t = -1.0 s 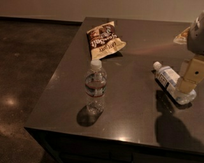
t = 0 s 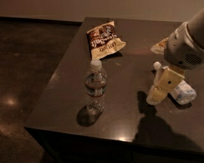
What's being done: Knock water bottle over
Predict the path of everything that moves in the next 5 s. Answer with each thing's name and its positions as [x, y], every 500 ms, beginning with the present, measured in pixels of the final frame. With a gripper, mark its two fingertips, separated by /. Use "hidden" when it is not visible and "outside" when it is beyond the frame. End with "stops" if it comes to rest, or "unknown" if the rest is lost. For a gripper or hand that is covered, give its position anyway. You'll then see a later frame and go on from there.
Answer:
clear water bottle with red-edged label: [96, 89] [96, 89] [96, 89] [96, 89] [96, 89] [96, 87] [104, 79] [114, 72] [121, 73] [123, 75] [123, 77]
robot gripper with yellow fingers: [150, 102]/[152, 49] [128, 105]/[134, 55] [109, 107]/[119, 59] [98, 109]/[108, 62] [89, 106]/[99, 66] [87, 95]/[93, 75] [96, 86]/[99, 69] [106, 79]/[108, 63] [113, 79]/[114, 63] [115, 81]/[115, 65] [114, 84]/[115, 68]

